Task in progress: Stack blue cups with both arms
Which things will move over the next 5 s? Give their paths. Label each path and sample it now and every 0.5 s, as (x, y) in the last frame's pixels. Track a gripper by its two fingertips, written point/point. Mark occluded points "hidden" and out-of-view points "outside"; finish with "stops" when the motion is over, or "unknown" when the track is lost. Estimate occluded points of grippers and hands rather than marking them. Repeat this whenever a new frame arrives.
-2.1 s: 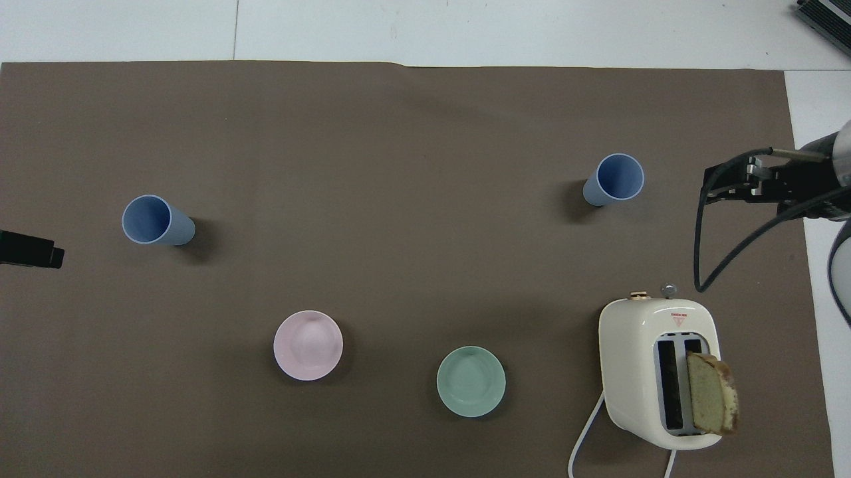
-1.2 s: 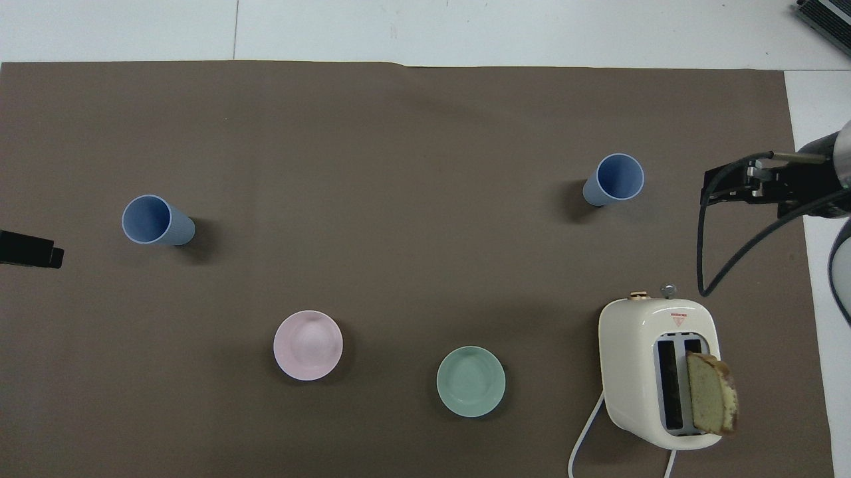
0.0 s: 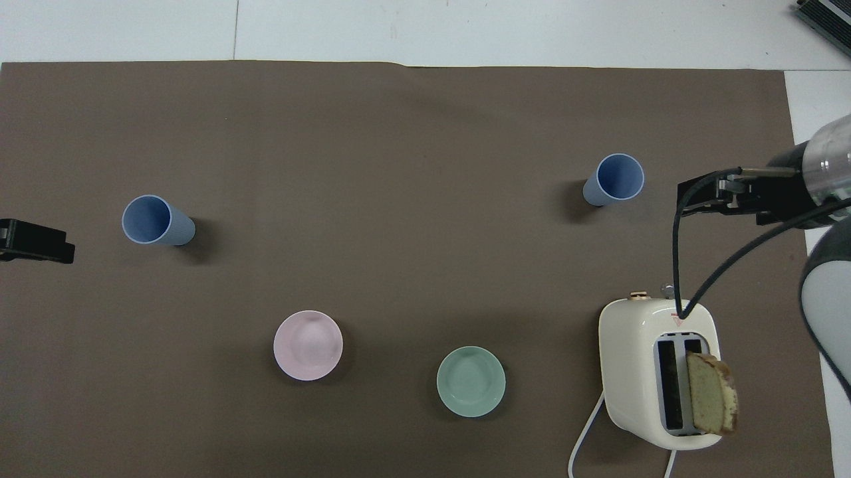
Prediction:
robot's left gripper: (65, 253)/outside (56, 243)/outside (60, 242)/outside (57, 242)/outside (57, 242)/outside (58, 243)/outside (65, 243)/outside (66, 243)/outside (67, 243)/outside (65, 236)/outside (92, 197)/(23, 202)

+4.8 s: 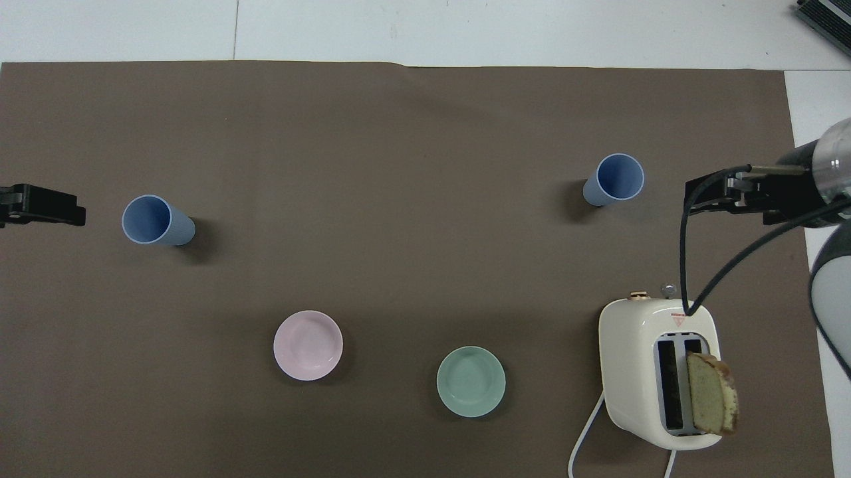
blue cup: (157, 222) (157, 222) (157, 222) (157, 222) (157, 222) (159, 223) (164, 200) (248, 186) (354, 207) (390, 227) (389, 231)
robot's left gripper: (75, 216)/outside (99, 196)/(35, 203) (147, 222)/(94, 232) (150, 228)/(99, 239) (148, 229)/(99, 240) (139, 233)/(128, 236) (130, 210)/(127, 211) (212, 189)/(209, 190) (351, 212)/(349, 213) (372, 237)/(369, 238) (371, 238)/(368, 239)

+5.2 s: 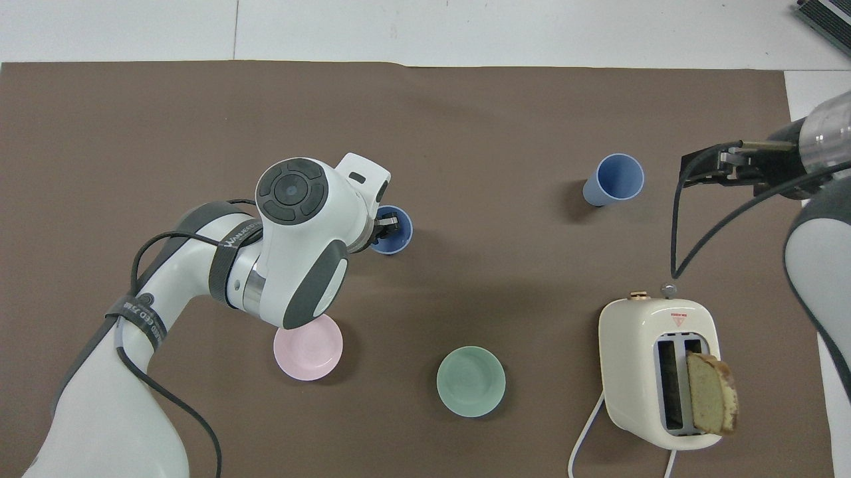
blue cup: (614, 179) (614, 179) (614, 179) (614, 179) (587, 177) (538, 171) (457, 185) (408, 200) (382, 216) (381, 223) (385, 227)
robot's left gripper: (373, 237)/(366, 239) (365, 206)/(318, 223) (260, 197)/(202, 212) (179, 219)/(117, 223) (102, 246)/(29, 240) (59, 247)/outside (60, 250)/outside (65, 248)/outside (60, 248)/outside stops
robot's right gripper: (756, 187)/(686, 179) (714, 155)/(657, 151) (673, 159)/(626, 156) (649, 172)/(621, 170) (640, 165)/(638, 165) (585, 160)/(582, 160) (473, 187)/(470, 187) (433, 199)/(430, 199) (417, 210)/(415, 210) (411, 216)/(408, 216) (409, 218)/(402, 219)

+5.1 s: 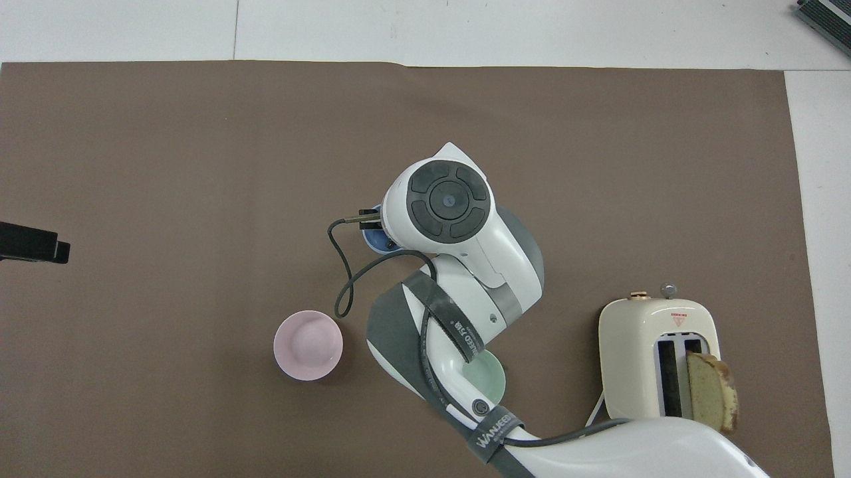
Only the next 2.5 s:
robot's right gripper: (410, 218)/(401, 218) (460, 207)/(406, 205) (609, 197)/(542, 182) (714, 217)/(637, 202) (746, 221)/(668, 211) (760, 232)/(681, 224)

